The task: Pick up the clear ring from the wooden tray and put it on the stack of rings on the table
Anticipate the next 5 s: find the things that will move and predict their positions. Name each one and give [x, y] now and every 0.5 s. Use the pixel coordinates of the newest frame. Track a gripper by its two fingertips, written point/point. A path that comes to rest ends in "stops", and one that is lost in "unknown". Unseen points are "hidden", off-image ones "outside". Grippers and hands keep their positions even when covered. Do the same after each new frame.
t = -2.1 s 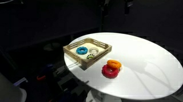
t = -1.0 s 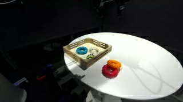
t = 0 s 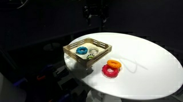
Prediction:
gripper: [103, 27]/[90, 26] [100, 34]/[89, 32] [99, 39]/[88, 38] [99, 39]/[88, 38] [99, 41]/[88, 40] [99, 44]/[88, 42] [100, 46]/[90, 44] [101, 48]/[92, 46] [101, 48]/[92, 46] [102, 48]/[92, 46] [102, 50]/[93, 48]

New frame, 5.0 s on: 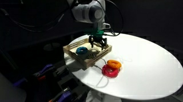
clear ring: [94, 51] [94, 51] [94, 51] [94, 51] [94, 51] [95, 51] [97, 48] [103, 45] [107, 49] [111, 54] [114, 58]
gripper: [102, 50]/[93, 48] [103, 51]/[94, 49] [103, 52]/[94, 50] [101, 52]/[96, 50] [100, 52]/[97, 51] [100, 51]/[97, 51] [102, 49]/[99, 48] [108, 46]/[105, 46] [116, 49]/[113, 48] [120, 56]/[117, 54] [120, 61]/[117, 60]

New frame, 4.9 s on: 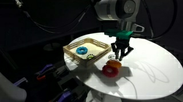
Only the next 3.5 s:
gripper: [120, 61]/[117, 59] [121, 62]/[116, 60] [124, 63]/[113, 58] [124, 60]/[112, 56] [122, 53]/[110, 49] [117, 48]/[105, 44] [112, 42]/[100, 39] [110, 35]/[97, 33]

